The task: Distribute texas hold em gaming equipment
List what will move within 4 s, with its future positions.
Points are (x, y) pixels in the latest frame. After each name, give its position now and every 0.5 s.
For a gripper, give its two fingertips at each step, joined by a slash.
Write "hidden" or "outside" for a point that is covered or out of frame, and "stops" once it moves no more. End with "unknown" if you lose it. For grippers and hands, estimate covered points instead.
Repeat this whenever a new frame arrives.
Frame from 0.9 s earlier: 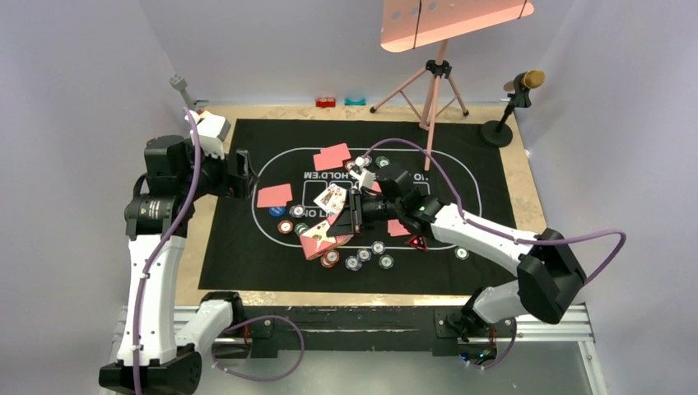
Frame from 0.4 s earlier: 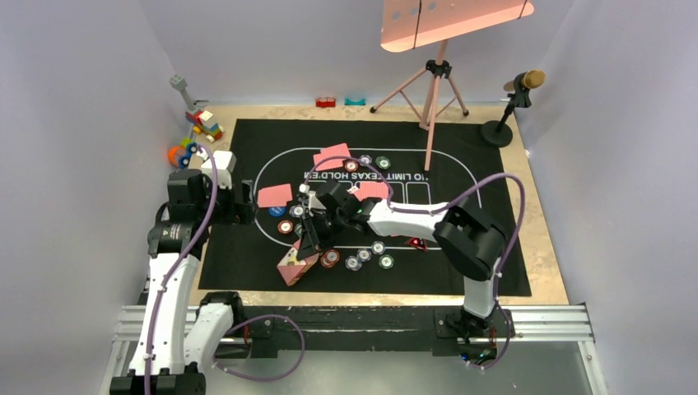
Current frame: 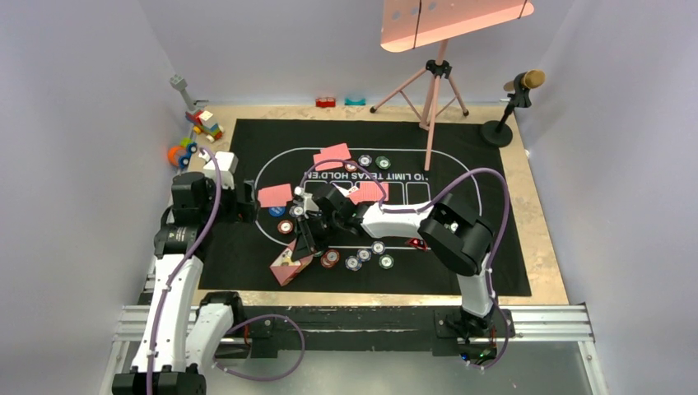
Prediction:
robot's left gripper: (226, 198)/(258, 203) (232, 189)/(263, 194) (233, 189)/(264, 194) (233, 188)/(263, 190) (238, 183)/(267, 187) (235, 183)/(265, 187) stops
robot's right gripper: (294, 258)/(296, 257) (303, 262)/(316, 258) (309, 248)/(330, 238) (408, 148)/(435, 152) (462, 160)/(492, 169) (470, 164)/(500, 177) (459, 183)/(491, 190) (466, 161)/(497, 169) (464, 163)/(496, 170)

